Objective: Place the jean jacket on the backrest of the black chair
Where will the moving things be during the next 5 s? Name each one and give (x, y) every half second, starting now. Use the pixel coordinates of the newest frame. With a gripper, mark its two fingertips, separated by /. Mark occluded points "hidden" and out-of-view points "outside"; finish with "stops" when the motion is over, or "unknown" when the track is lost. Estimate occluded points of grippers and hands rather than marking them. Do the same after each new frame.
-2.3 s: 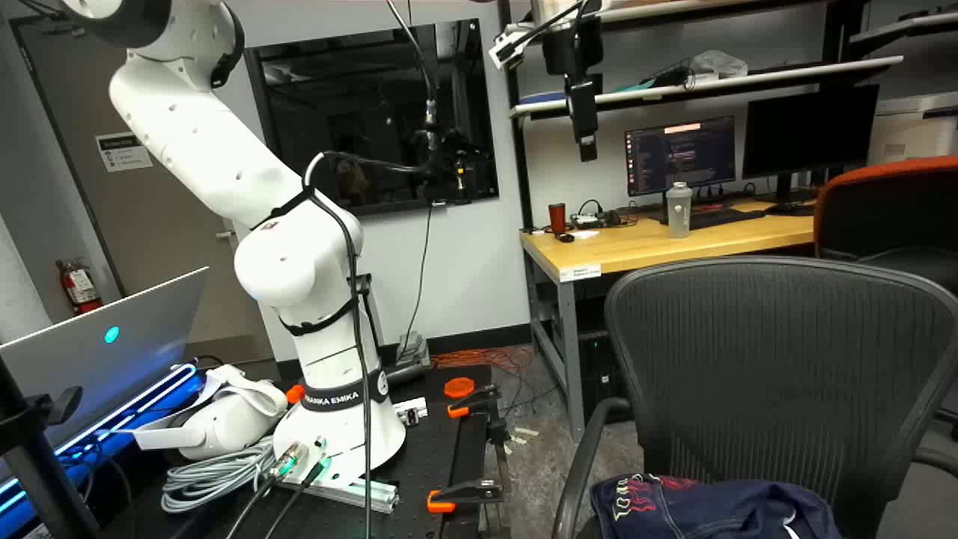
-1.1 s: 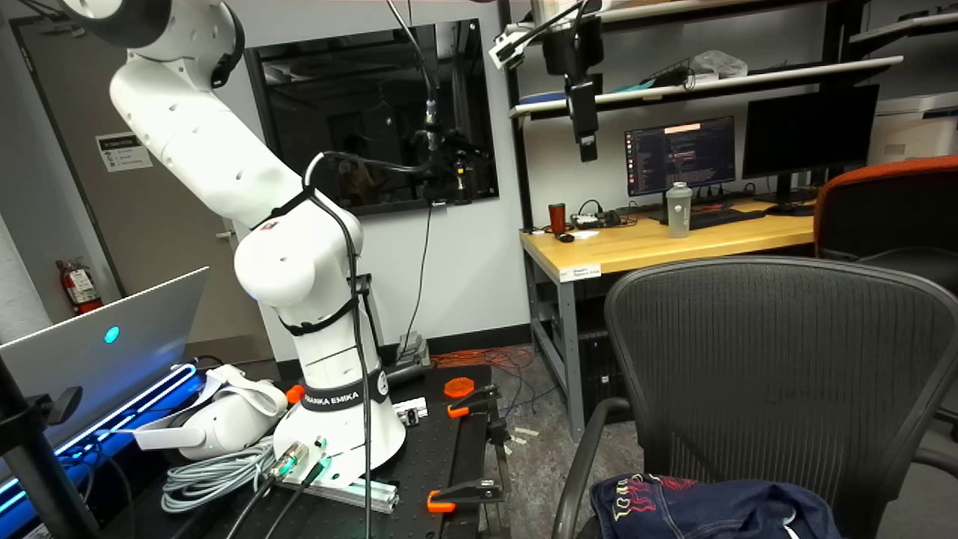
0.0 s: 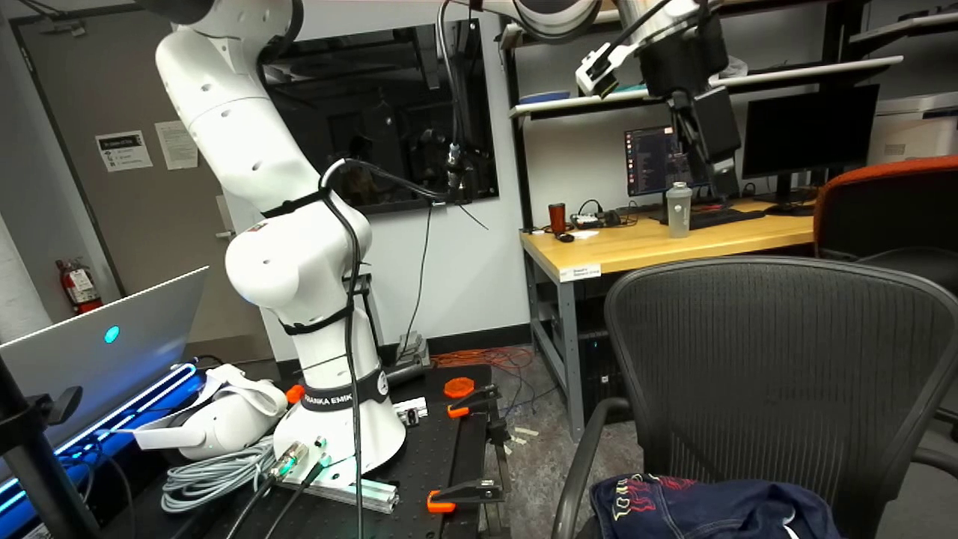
gripper: (728, 194)/(705, 182) (726, 194)/(703, 183) (727, 263)/(707, 241) (739, 380)/(713, 344) (743, 408)/(715, 368) (743, 448)/(714, 402) (749, 478)/(713, 431) (764, 470)/(725, 426) (766, 478)/(728, 432) (792, 509)/(752, 459) (801, 533)/(762, 480)

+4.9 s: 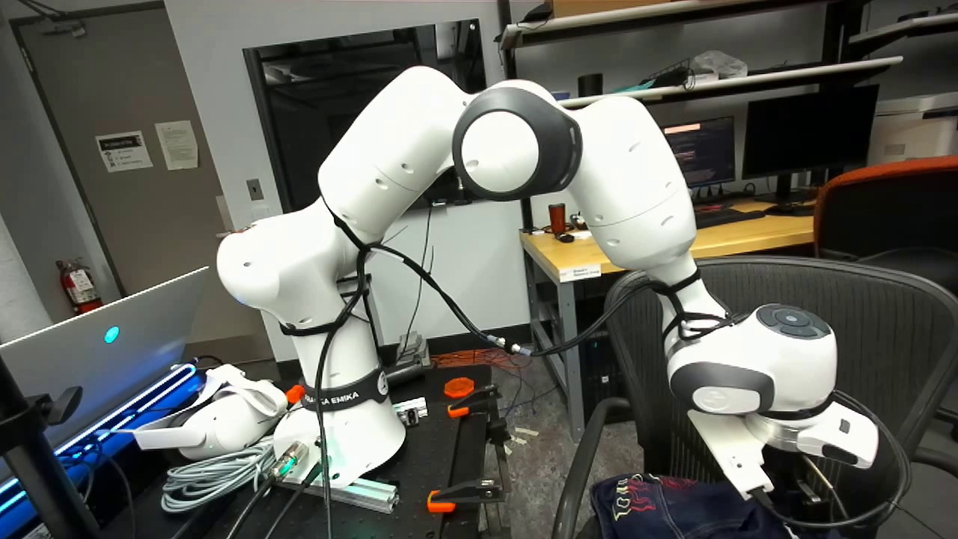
blue jean jacket: (714, 518) (714, 518) (714, 518) (714, 518) (714, 518) (715, 518) (720, 515) (740, 495) (771, 456) (779, 413) (785, 382)
gripper: (797, 529)/(759, 477) (828, 538)/(799, 502) (855, 531)/(846, 520) (808, 529)/(781, 489) (747, 502)/(722, 458) (742, 491)/(732, 473) (755, 471)/(753, 468) (777, 415)/(774, 412) (793, 328)/(791, 325) (783, 254)/(780, 252) (754, 202)/(751, 200)

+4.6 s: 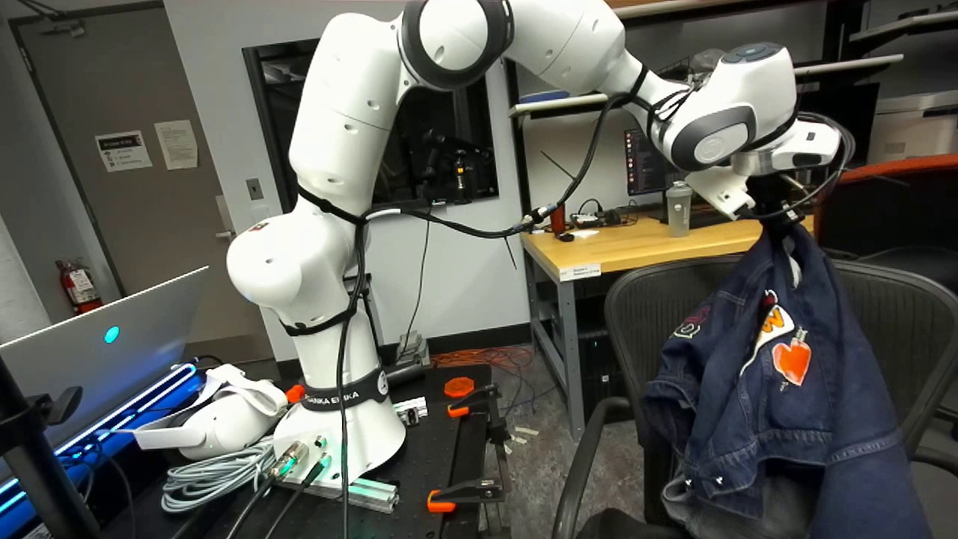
blue jean jacket: (780, 404) (786, 377) (786, 352) (777, 340) (775, 354) (772, 378) stops
gripper: (776, 241)/(774, 239) (749, 193)/(747, 191) (718, 164)/(716, 163) (693, 167)/(678, 161) (688, 170)/(659, 158) (677, 171)/(646, 162) (670, 173)/(640, 163) (713, 148)/(677, 140) (706, 154)/(672, 146) (710, 155)/(674, 146) (732, 145)/(694, 138)

